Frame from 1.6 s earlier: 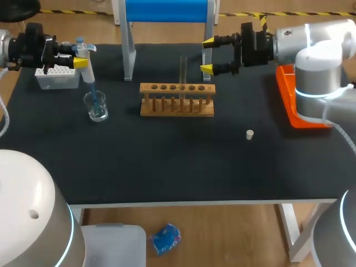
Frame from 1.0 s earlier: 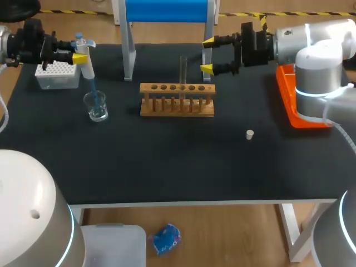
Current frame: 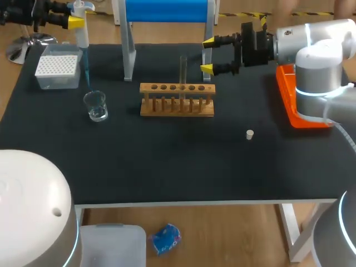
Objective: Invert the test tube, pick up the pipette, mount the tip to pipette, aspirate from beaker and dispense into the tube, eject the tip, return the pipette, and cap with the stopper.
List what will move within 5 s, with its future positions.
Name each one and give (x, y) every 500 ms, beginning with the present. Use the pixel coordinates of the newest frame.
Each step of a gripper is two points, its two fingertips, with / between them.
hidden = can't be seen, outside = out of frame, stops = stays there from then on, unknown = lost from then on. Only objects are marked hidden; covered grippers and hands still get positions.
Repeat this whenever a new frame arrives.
white pipette with blue tip: (82, 37) (104, 26) (125, 14) (147, 3) (152, 2) (168, 1) (183, 2) (183, 5) stops
robot's left gripper: (85, 14)/(84, 20) (86, 13)/(85, 19) outside outside outside outside outside outside outside stops

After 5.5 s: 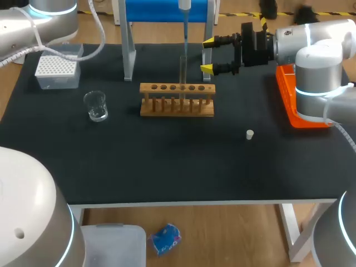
white pipette with blue tip: (185, 10) (184, 13) (182, 15) (181, 13) (185, 14) (183, 16) (183, 18) (184, 21) (183, 25) (183, 28) (182, 30)
robot's left gripper: outside outside outside outside outside outside outside outside outside outside/(188, 1) outside/(187, 3)

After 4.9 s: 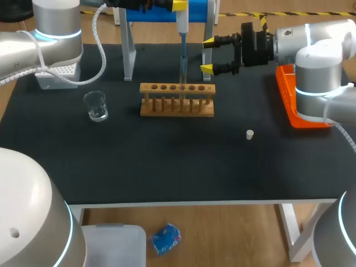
robot's right gripper: (199, 68)/(201, 47) (199, 68)/(201, 47) (199, 68)/(201, 47) (199, 68)/(201, 47) (206, 56)/(208, 33) (225, 6)/outside outside outside outside outside outside

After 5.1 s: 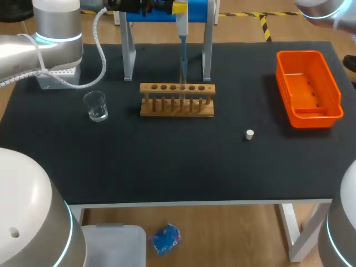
robot's right gripper: outside outside outside outside outside outside outside outside (230, 41)/(233, 20) (215, 73)/(215, 52) (211, 74)/(211, 53)

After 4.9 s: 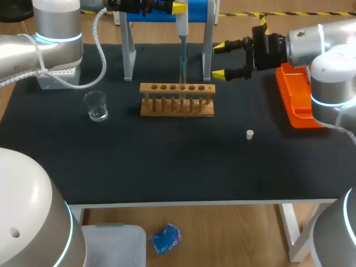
white pipette with blue tip: (182, 33) (182, 33) (182, 28) (182, 24) (183, 21) (184, 18) (186, 14) (185, 11) (183, 7) (163, 17) (156, 31)
robot's left gripper: (188, 1)/(187, 6) (188, 1)/(187, 6) outside/(188, 1) outside outside outside outside outside outside outside outside/(162, 5)

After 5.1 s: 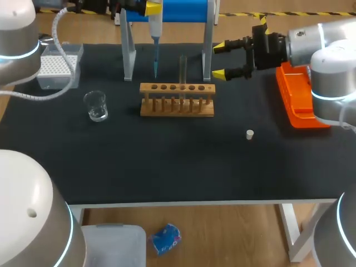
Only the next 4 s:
white pipette with blue tip: (156, 34) (173, 59) (178, 75) (178, 76) stops
robot's left gripper: outside/(162, 6) (181, 25)/(182, 32) (180, 52)/(183, 59) (181, 57)/(184, 64) (185, 55)/(187, 61) stops
robot's right gripper: (211, 74)/(211, 53) (211, 74)/(211, 53) (211, 74)/(211, 53) (211, 74)/(211, 53) (211, 74)/(211, 53) (211, 73)/(211, 52) (234, 84)/(229, 61) (203, 100)/(197, 77) (177, 88)/(172, 67)

